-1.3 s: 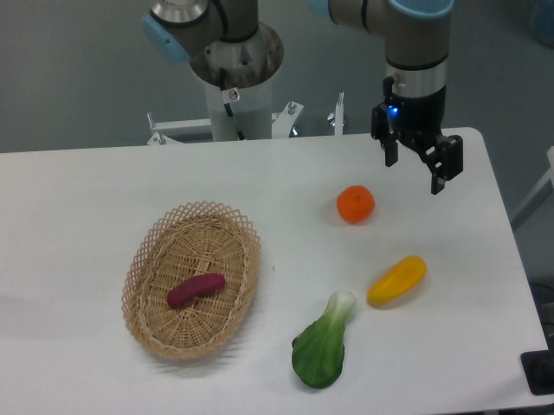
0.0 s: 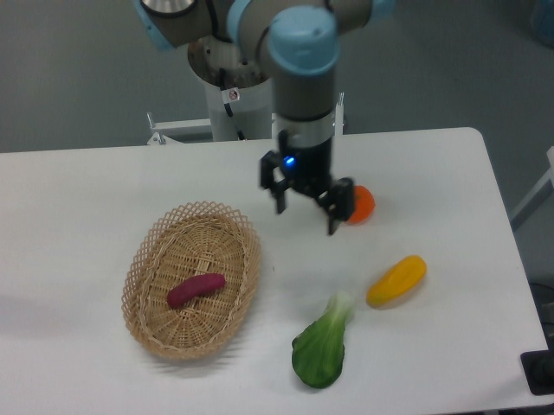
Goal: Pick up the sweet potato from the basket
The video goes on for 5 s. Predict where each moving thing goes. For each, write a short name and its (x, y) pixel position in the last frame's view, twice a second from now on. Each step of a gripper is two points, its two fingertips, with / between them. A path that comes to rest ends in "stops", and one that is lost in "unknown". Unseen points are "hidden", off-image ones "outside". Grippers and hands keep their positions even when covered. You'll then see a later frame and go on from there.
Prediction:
purple sweet potato: (196, 290) (196, 290) (196, 290) (196, 290) (196, 290) (197, 290) (263, 272) (326, 251) (368, 232) stops
gripper: (332, 231)/(285, 211) (252, 266)/(211, 242) (207, 302)/(179, 269) (204, 303)/(177, 270) (198, 301)/(181, 280) (192, 298)/(185, 289) (229, 295)/(220, 287) (331, 252)/(321, 242) (376, 233)/(365, 224) (369, 241)/(357, 232) (369, 241)/(357, 232)

